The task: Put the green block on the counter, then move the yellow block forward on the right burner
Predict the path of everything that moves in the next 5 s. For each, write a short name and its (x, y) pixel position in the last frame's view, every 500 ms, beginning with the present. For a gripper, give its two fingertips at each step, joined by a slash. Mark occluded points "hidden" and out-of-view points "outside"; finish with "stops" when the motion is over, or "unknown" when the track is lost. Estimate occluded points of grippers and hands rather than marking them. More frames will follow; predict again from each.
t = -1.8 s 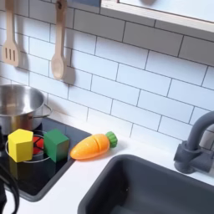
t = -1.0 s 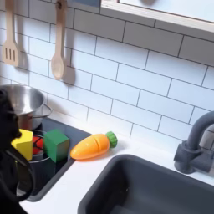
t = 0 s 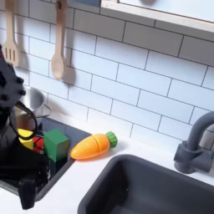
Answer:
green block: (57, 145) (57, 145) (57, 145) (57, 145) (57, 145) (57, 145) (57, 145) (58, 145) (59, 144) (60, 144) (62, 143)
black robot gripper: (0, 208)/(28, 208) (0, 191)/(26, 189) (0, 183)/(32, 179) (17, 175)/(58, 168) (28, 164)/(69, 157) (34, 157)/(71, 149) (43, 159)/(79, 150) (47, 156)/(80, 147) (50, 153)/(81, 144) (52, 152)/(79, 144) (53, 153)/(75, 147)

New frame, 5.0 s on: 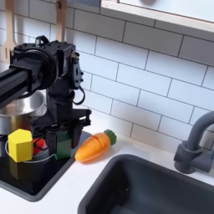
green block: (62, 143) (57, 149) (52, 155) (46, 169) (64, 186) (67, 193) (61, 192) (55, 191) (54, 192) (53, 194) (51, 195)
black robot gripper: (53, 153)/(75, 147) (46, 158)/(70, 153) (40, 163)/(66, 158) (33, 178)/(61, 175) (50, 195)/(78, 194) (54, 199)/(81, 203) (47, 198)/(74, 204) (40, 195)/(65, 202) (38, 196)/(64, 204) (36, 199)/(62, 207) (35, 201)/(60, 209)

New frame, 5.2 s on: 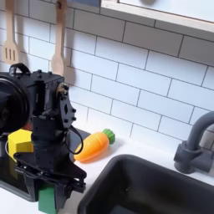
black robot gripper: (35, 201)/(60, 209) (30, 200)/(65, 208) (28, 190)/(68, 197) (28, 175)/(69, 177) (29, 165)/(70, 162) (30, 156)/(68, 151) (30, 147)/(67, 140) (19, 142)/(54, 134) (15, 147)/(49, 139) (12, 151)/(48, 143) (12, 144)/(46, 135)

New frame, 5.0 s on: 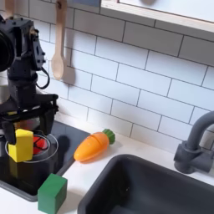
yellow pentagonal block: (21, 145) (21, 145) (21, 145) (20, 146) (19, 146) (19, 147) (21, 146) (24, 142) (26, 138) (22, 145) (20, 157)
black robot gripper: (12, 144)/(46, 135) (11, 144)/(45, 134) (6, 146)/(40, 135) (5, 149)/(39, 138) (7, 152)/(40, 142) (9, 156)/(40, 146) (10, 158)/(38, 149) (11, 154)/(40, 146) (12, 150)/(43, 143) (7, 156)/(40, 151) (4, 168)/(39, 164)

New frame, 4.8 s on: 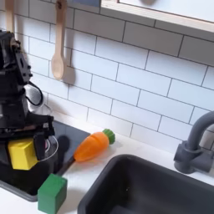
yellow pentagonal block: (22, 153) (20, 160) (25, 159) (27, 160) (26, 161) (26, 163) (28, 163) stops
black robot gripper: (7, 164)/(41, 159) (3, 172)/(38, 168) (9, 169)/(43, 168) (10, 169)/(44, 169) (10, 170)/(44, 172) (6, 172)/(46, 174) (8, 166)/(48, 166) (11, 158)/(50, 156) (12, 147)/(52, 145) (7, 131)/(50, 128) (2, 135)/(40, 131)

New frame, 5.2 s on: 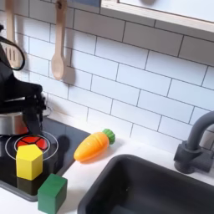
black robot gripper: (0, 138)/(35, 134) (0, 161)/(27, 160) (0, 174)/(20, 177) (0, 171)/(16, 174) (0, 164)/(11, 169) (0, 158)/(6, 163) (0, 152)/(2, 157) (0, 141)/(5, 145) (0, 133)/(9, 137) (0, 135)/(9, 140) (0, 134)/(20, 140)

